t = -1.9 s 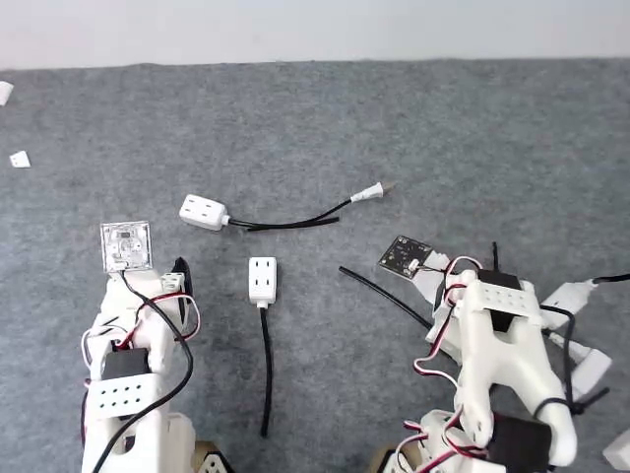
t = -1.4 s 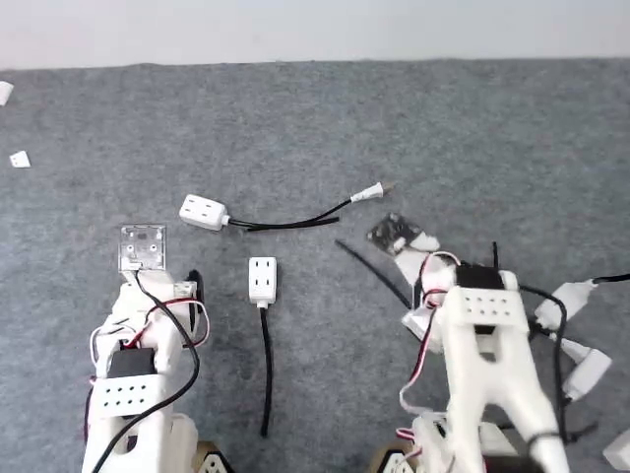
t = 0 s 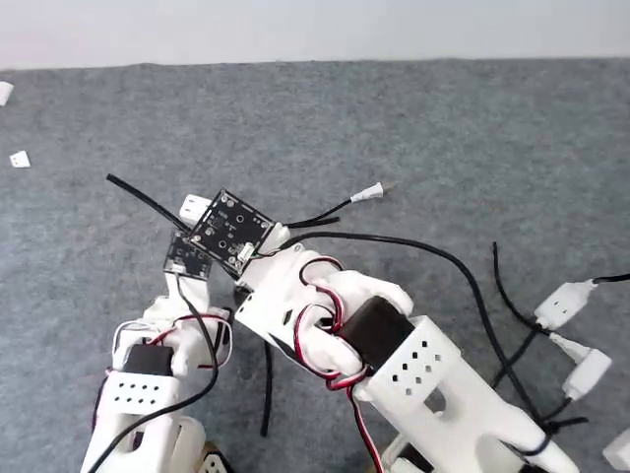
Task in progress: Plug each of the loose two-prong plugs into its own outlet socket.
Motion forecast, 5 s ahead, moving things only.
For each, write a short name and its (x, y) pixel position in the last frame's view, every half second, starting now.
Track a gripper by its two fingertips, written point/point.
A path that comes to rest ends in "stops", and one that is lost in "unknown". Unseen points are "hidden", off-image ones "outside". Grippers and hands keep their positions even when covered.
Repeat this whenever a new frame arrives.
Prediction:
white two-prong plug with black cord: (241, 284) (250, 276) (259, 268) (264, 258) (257, 243) (254, 236) (256, 240) (258, 244) (261, 259) (264, 278) (269, 272)
left gripper: (204, 315)/(225, 313) (205, 317)/(228, 317) (207, 320)/(230, 320) (205, 317)/(229, 318) (187, 296)/(210, 292) (176, 284)/(198, 277) (175, 284)/(197, 277) (173, 285)/(196, 277) (179, 290)/(202, 287) (187, 298)/(211, 301) (185, 290)/(208, 289)
right gripper: (237, 296)/(252, 279) (243, 285)/(260, 269) (249, 274)/(269, 259) (253, 262)/(275, 248) (245, 245)/(269, 232) (242, 236)/(267, 225) (245, 241)/(268, 230) (248, 245)/(270, 235) (250, 264)/(272, 253) (253, 286)/(275, 273) (259, 273)/(281, 268)

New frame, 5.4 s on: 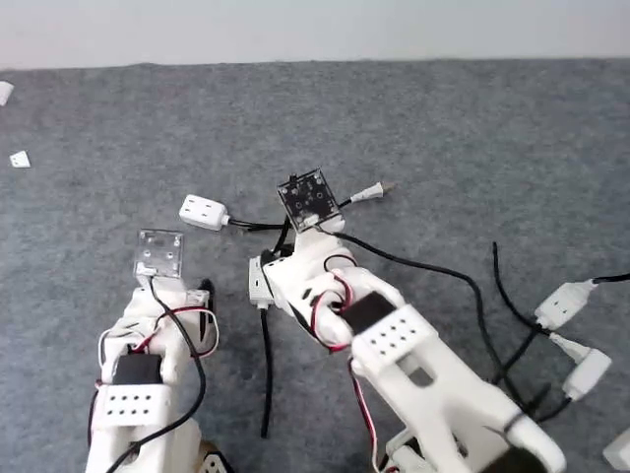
white two-prong plug with black cord: (274, 268) (270, 263) (266, 257) (260, 260) (258, 254) (254, 251) (274, 247) (366, 257) (474, 271) (516, 277) (512, 280)
white outlet socket with straight cord: (262, 283) (262, 283) (263, 284) (260, 287) (259, 287) (256, 285) (286, 282) (367, 290) (460, 300) (496, 305) (494, 307)
left gripper: (184, 285)/(207, 280) (182, 283)/(205, 278) (181, 283)/(205, 277) (177, 282)/(201, 276) (164, 282)/(187, 276) (117, 274)/(146, 263) (109, 269)/(138, 257) (118, 271)/(148, 259) (132, 275)/(163, 264) (153, 261)/(181, 245) (178, 235)/(203, 211)
right gripper: (264, 262)/(286, 263) (260, 263)/(282, 261) (256, 261)/(277, 256) (250, 265)/(271, 258) (248, 260)/(269, 253) (244, 257)/(265, 250) (265, 255)/(285, 245) (356, 262)/(376, 258) (464, 271)/(484, 276) (505, 276)/(525, 284) (501, 278)/(521, 285)

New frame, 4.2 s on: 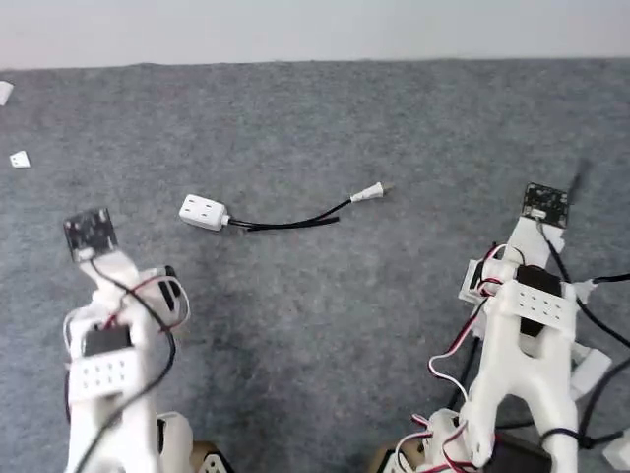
white two-prong plug with black cord: (518, 276) (514, 278) (511, 280) (508, 282) stops
white outlet socket with curved cord: (204, 213) (204, 213) (204, 213) (215, 225) (229, 239) (237, 253) (243, 267) (250, 280) (243, 282) (232, 282) (228, 282)
left gripper: (138, 277)/(168, 266) (163, 250)/(190, 232) (188, 224)/(211, 197) (203, 229)/(229, 209) (215, 241)/(246, 232) (222, 253)/(257, 251) (228, 266)/(267, 269) (233, 278)/(277, 287) (207, 286)/(251, 290) (173, 291)/(215, 290) (178, 294)/(219, 294)
right gripper: (507, 275)/(528, 283) (503, 277)/(524, 284) (499, 279)/(520, 286) (496, 279)/(518, 286) (494, 280)/(517, 286) (491, 280)/(517, 284) (489, 279)/(516, 283) (487, 279)/(516, 281) (476, 275)/(508, 271) (464, 270)/(498, 259) (459, 268)/(494, 254)

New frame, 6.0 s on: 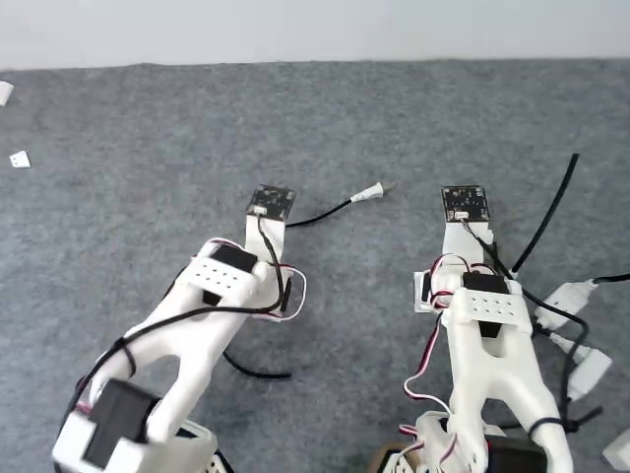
white outlet socket with curved cord: (228, 282) (227, 279) (225, 277) (230, 276) (223, 272) (228, 270) (235, 268) (243, 268) stops
left gripper: (239, 297)/(282, 309) (225, 284)/(266, 292) (211, 272)/(250, 274) (231, 281)/(271, 292) (181, 266)/(222, 267) (190, 267)/(229, 269) (206, 268)/(243, 271) (225, 269)/(260, 274) stops
right gripper: (459, 268)/(494, 254) (459, 268)/(494, 254) (459, 268)/(494, 254) (459, 268)/(494, 254) (459, 268)/(494, 254) (459, 268)/(494, 254) (459, 268)/(494, 254) (453, 264)/(489, 255) (425, 249)/(458, 239) (382, 228)/(405, 202) (371, 208)/(382, 186)

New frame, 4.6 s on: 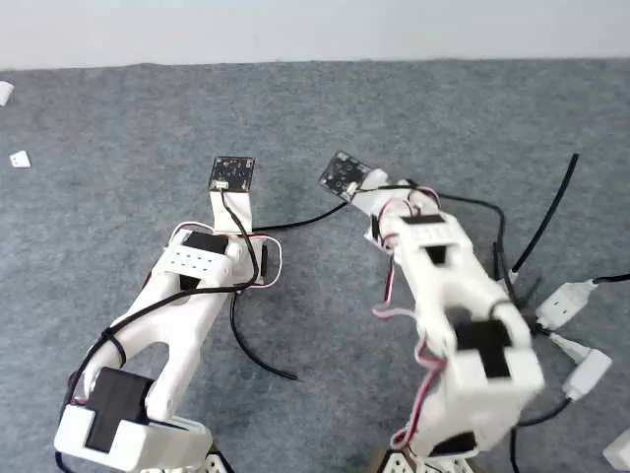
white two-prong plug with black cord: (368, 193) (368, 191) (375, 192) (392, 248) (399, 267) (399, 265) (399, 265) (400, 266) (405, 266) stops
right gripper: (375, 225)/(396, 196) (370, 204)/(378, 183) (376, 204)/(382, 184) (395, 263)/(402, 241) (401, 281)/(409, 259) (399, 277)/(407, 256) (399, 276)/(406, 256) (400, 273)/(408, 253) (407, 260)/(417, 236) (407, 260)/(417, 236) (404, 271)/(411, 246)

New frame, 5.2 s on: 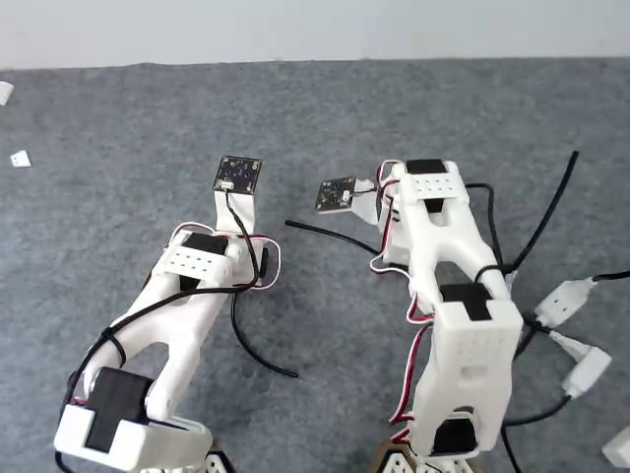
white outlet socket with curved cord: (243, 268) (243, 268) (240, 265) (236, 263) (236, 263) (236, 263) (236, 263) (236, 263) (234, 263) stops
white two-prong plug with black cord: (408, 266) (404, 248) (402, 221) (367, 231) (309, 255) (287, 252) hidden hidden hidden hidden hidden
left gripper: (228, 270)/(263, 276) (227, 270)/(262, 276) (219, 279)/(254, 285) (209, 292)/(243, 300) (207, 297)/(241, 306) (205, 311)/(237, 320) (165, 282)/(195, 279) (134, 261)/(163, 251) (124, 255)/(153, 245) stops
right gripper: (403, 275)/(408, 249) (403, 258)/(411, 240) (398, 230)/(411, 214) (361, 241)/(377, 226) (304, 264)/(320, 249) (279, 260)/(296, 245) (268, 249)/(287, 238) (256, 244)/(277, 235) (246, 245)/(267, 236) (239, 247)/(259, 238) (232, 249)/(253, 240)

